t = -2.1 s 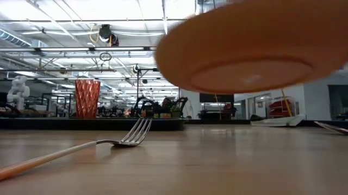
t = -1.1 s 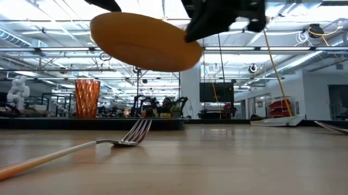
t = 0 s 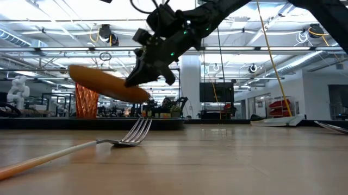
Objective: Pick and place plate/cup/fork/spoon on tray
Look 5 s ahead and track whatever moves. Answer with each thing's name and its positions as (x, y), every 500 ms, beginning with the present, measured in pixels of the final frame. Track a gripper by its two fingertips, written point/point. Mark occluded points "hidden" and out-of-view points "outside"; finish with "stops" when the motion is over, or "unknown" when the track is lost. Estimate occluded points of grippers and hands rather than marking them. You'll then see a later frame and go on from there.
orange plate: (109, 84) (108, 101) (109, 106) (108, 114) (108, 116) (108, 116) (108, 116) (107, 116) stops
robot's left gripper: (112, 1)/(112, 1) (112, 1)/(112, 1) (112, 1)/(112, 1) (112, 1)/(112, 1) (112, 1)/(112, 1) (112, 1)/(112, 1) (112, 1)/(112, 1) (112, 1)/(113, 1) (112, 1)/(113, 0) (112, 1)/(113, 0) outside
robot's right gripper: (127, 85)/(127, 85) (128, 101)/(128, 101) (128, 105)/(128, 105) (127, 104)/(126, 102) (130, 90)/(129, 88) (151, 100)/(151, 99) (155, 108)/(155, 108) (152, 110)/(152, 110) (148, 108)/(148, 108) (159, 87)/(159, 87) (214, 66)/(214, 66)

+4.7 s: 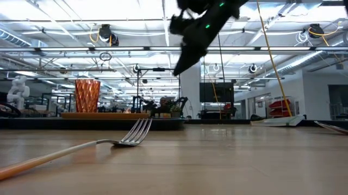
robot's left gripper: outside outside outside outside outside outside outside outside outside outside (130, 12)/outside
robot's right gripper: (176, 73)/(176, 73) (243, 70)/(243, 70) (295, 79)/(295, 80) (338, 103)/(337, 103) outside outside outside outside/(347, 90) outside/(347, 88) (347, 81)/(342, 87) (346, 79)/(341, 86)

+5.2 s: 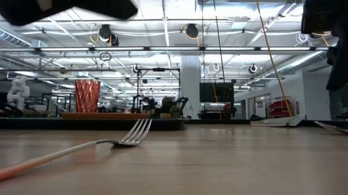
fork with orange handle: (75, 148) (75, 148) (75, 148) (75, 148) (89, 143) (98, 126) (106, 64) (113, 2) hidden (187, 3) hidden
robot's left gripper: (138, 24)/outside (122, 86)/(148, 61) (93, 117)/(115, 113) (92, 152)/(112, 160) (121, 155)/(122, 156) (142, 115)/(142, 116) (159, 50)/(159, 50) outside outside outside outside
robot's right gripper: (334, 76)/(331, 84) (300, 48)/(296, 59) (300, 48)/(296, 60) (300, 48)/(296, 60) (299, 48)/(295, 59) (281, 49)/(280, 59) (276, 70)/(276, 77) (246, 34)/(245, 47) outside outside outside

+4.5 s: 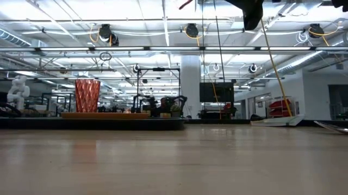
fork with orange handle: (187, 3) hidden hidden hidden hidden hidden (212, 3) hidden hidden hidden hidden

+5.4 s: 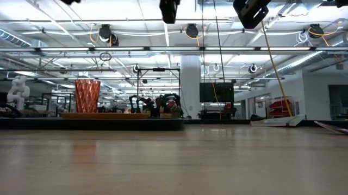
fork with orange handle: hidden (225, 3) (227, 5) (228, 7) (208, 14) (182, 23) (178, 33) (181, 42) (181, 49) (178, 52) (180, 52)
robot's left gripper: outside outside outside outside outside (182, 14)/(182, 14) (188, 27)/(188, 27) (192, 34)/(192, 33) (184, 41)/(185, 41) (182, 51)/(182, 51) (182, 51)/(182, 51)
robot's right gripper: outside outside outside outside outside/(216, 21) outside/(221, 13) outside/(216, 16) (198, 14)/(205, 29) (191, 24)/(198, 34) (185, 36)/(189, 41) (183, 39)/(183, 39)

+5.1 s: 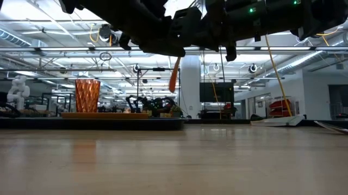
fork with orange handle: (180, 52) (182, 53) (175, 70) (169, 84) (164, 94) (160, 101) (157, 107) (154, 114) (152, 118) stops
robot's left gripper: (183, 52)/(184, 52) (165, 37)/(175, 39) (131, 21)/(136, 21) (135, 28)/(140, 31) (139, 26)/(144, 28) (144, 23)/(149, 24) (150, 12)/(155, 13) stops
robot's right gripper: (183, 40)/(183, 40) (182, 46)/(182, 46) (173, 66)/(174, 66) (161, 75)/(161, 76) (164, 91)/(164, 91) (162, 89)/(162, 90) (156, 106)/(156, 106) (156, 111)/(157, 112) (157, 111)/(160, 114) (158, 101)/(162, 103) (163, 112)/(166, 114)

